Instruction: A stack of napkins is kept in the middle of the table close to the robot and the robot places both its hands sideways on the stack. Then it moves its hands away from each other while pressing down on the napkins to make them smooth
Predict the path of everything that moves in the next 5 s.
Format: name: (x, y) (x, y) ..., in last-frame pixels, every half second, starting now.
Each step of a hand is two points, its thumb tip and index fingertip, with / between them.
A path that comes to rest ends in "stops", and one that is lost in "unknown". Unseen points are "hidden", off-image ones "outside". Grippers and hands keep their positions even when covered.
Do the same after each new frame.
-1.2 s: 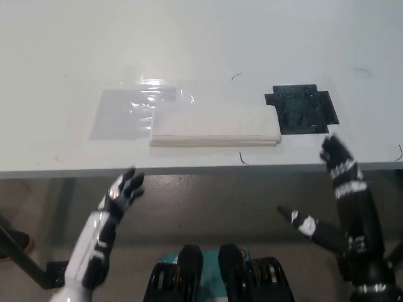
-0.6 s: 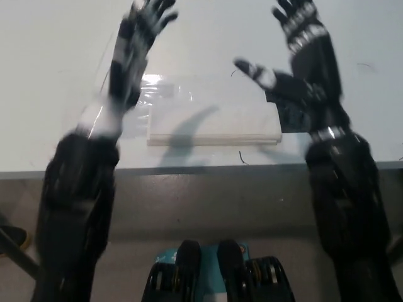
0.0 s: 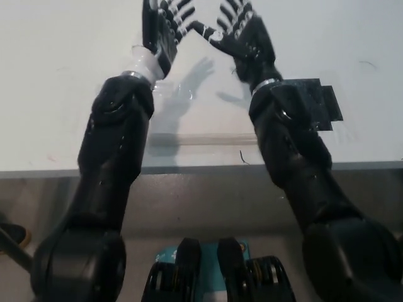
stack of white napkins: (215, 125) (215, 125) (215, 125) (215, 125) (217, 126) (209, 126) stops
left robot hand: (150, 0)/(171, 0) (161, 5)/(188, 13) (152, 26)/(176, 46) (148, 49)/(172, 66) (158, 55)/(179, 69) (143, 60)/(165, 71) (98, 65)/(123, 73) (74, 102)/(102, 102) (71, 167)/(101, 152) (77, 239)/(105, 207) (93, 229)/(113, 204)
right robot hand: (192, 24)/(239, 0) (198, 46)/(224, 16) (190, 63)/(224, 47) (193, 83)/(226, 68) (200, 88)/(232, 72) (242, 85)/(273, 73) (274, 81)/(304, 71) (292, 109)/(327, 89) (307, 165)/(352, 126) (285, 238)/(335, 172) (262, 241)/(305, 175)

